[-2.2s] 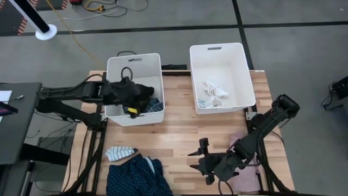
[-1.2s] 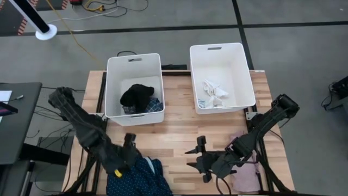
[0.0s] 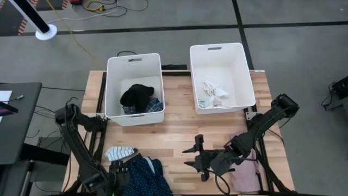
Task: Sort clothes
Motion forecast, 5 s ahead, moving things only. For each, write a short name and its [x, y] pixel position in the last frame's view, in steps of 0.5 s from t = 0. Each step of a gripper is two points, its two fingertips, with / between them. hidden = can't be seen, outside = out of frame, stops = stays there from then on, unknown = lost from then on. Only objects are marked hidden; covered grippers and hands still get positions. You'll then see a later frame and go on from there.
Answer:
navy patterned shorts: [138, 177] [139, 177] [143, 176] [150, 173] [158, 166] [163, 161] [165, 158] [164, 156] [163, 155] [163, 153] [159, 149]
robot's left gripper: [126, 177]/[124, 190] [127, 176]/[125, 188] [131, 182]/[130, 183] [137, 179]/[137, 180] [147, 163]/[147, 164] [153, 160]/[152, 161] [157, 158]/[156, 159] [158, 161]/[157, 162] [158, 160]/[157, 161] [158, 160]/[157, 162] [151, 147]/[149, 155]
robot's right gripper: [184, 163]/[183, 152] [185, 164]/[183, 153] [185, 166]/[183, 155] [185, 174]/[181, 164] [176, 179]/[173, 169] [171, 173]/[168, 160] [168, 171]/[165, 158] [165, 166]/[163, 154] [164, 162]/[164, 156] [162, 157]/[162, 156] [161, 151]/[161, 150]

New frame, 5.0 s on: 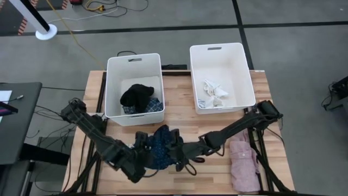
navy patterned shorts: [159, 149] [156, 144] [154, 132] [153, 114] [148, 96] [143, 79] [140, 73] [141, 73] [140, 74] [138, 79] [137, 81]
white plastic bin: [222, 78] [222, 78] [222, 78] [222, 78] [222, 78] [222, 78] [220, 77] [218, 76] [216, 75] stops
black garment: [137, 97] [137, 97] [137, 97] [137, 97] [137, 97] [137, 97] [137, 97] [137, 97] [136, 98] [133, 100] [129, 100]
robot's left gripper: [151, 147]/[149, 155] [137, 145]/[137, 154] [130, 153]/[129, 162] [128, 154]/[128, 163] [129, 153]/[130, 162] [129, 152]/[130, 160] [131, 153]/[132, 161] stops
robot's right gripper: [161, 151]/[161, 150] [162, 146]/[161, 144] [163, 134]/[163, 133] [164, 116]/[164, 114] [161, 93]/[161, 92] [157, 73]/[157, 71] [141, 59]/[142, 58] [141, 59]/[141, 58] [144, 69]/[144, 68] [141, 76]/[141, 73] [141, 75]/[143, 67]

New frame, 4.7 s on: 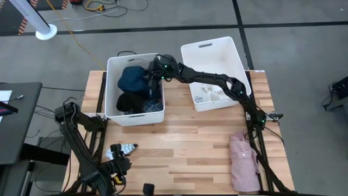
striped sock: [120, 151] [120, 151] [120, 151] [120, 148] [125, 149] [131, 150] [137, 151] [145, 146] [151, 143] [154, 143] [157, 134]
robot's left gripper: [130, 155]/[131, 163] [129, 156]/[130, 163] [122, 152]/[123, 160] [121, 148]/[123, 154] [123, 151]/[123, 151] [126, 151]/[126, 151] [131, 151]/[131, 151] [139, 147]/[139, 147] [146, 143]/[146, 143] [150, 144]/[150, 144] [151, 145]/[151, 145]
robot's right gripper: [140, 77]/[141, 73] [141, 77]/[142, 68] [145, 96]/[144, 85] [153, 116]/[150, 104] [162, 131]/[158, 120] [170, 146]/[164, 135] [171, 155]/[166, 144] [164, 160]/[159, 149] [162, 156]/[158, 145] [160, 148]/[158, 139] [159, 143]/[159, 143]

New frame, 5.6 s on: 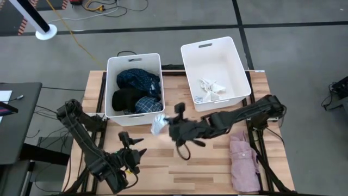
striped sock: [160, 124] [184, 103] [207, 82] [217, 77] [217, 82] [218, 85] stops
robot's left gripper: [144, 139]/[146, 148] [142, 145]/[145, 154] [145, 148]/[147, 157] stops
robot's right gripper: [164, 121]/[164, 121] [193, 77]/[193, 77] [218, 60]/[218, 60] [221, 70]/[221, 70] [224, 80]/[224, 79] [224, 82]/[225, 81] [220, 80]/[222, 76] [217, 82]/[221, 76] [214, 96]/[218, 88] [215, 114]/[217, 106] [220, 131]/[220, 122]

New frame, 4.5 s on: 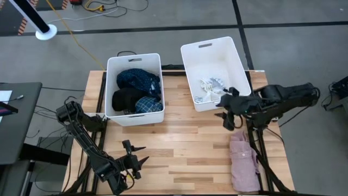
pink shirt: [244, 162] [244, 162] [244, 162] [244, 162] [244, 162] [244, 162] [244, 162] [243, 161] [241, 160] [233, 160] [216, 160]
robot's left gripper: [146, 148]/[149, 156] [147, 147]/[149, 156] [148, 145]/[150, 154] [151, 139]/[154, 147] [159, 142]/[161, 151] [172, 152]/[170, 162] [173, 156]/[171, 165] stops
robot's right gripper: [215, 114]/[217, 106] [220, 131]/[220, 122] [225, 141]/[226, 133] [232, 152]/[233, 143] [240, 165]/[244, 158] [246, 169]/[252, 162] [244, 158]/[250, 152] [240, 155]/[248, 148] [233, 157]/[240, 151] [226, 154]/[227, 153] [208, 156]/[208, 155]

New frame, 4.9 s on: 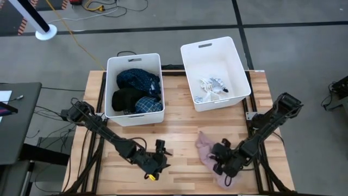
pink shirt: [218, 160] [209, 160] [201, 161] [193, 161] [188, 160] [185, 156] [182, 152] [182, 151] [180, 146] [177, 145] [177, 149]
robot's left gripper: [172, 156]/[170, 165] [171, 152]/[171, 161] [174, 155]/[174, 165] [176, 157]/[175, 167] [173, 160]/[172, 171] [170, 170]/[168, 181] [177, 156]/[177, 168] [182, 150]/[180, 170] [184, 144]/[182, 166] [185, 147]/[183, 164] [184, 156]/[183, 162]
robot's right gripper: [211, 156]/[211, 155] [200, 157]/[200, 156] [196, 158]/[196, 157] [191, 160]/[191, 159] [188, 155]/[188, 155] [184, 147]/[184, 146] [179, 147]/[179, 146] [180, 152]/[180, 151] [180, 154]/[180, 153] [175, 154]/[174, 152] [182, 162]/[180, 154]

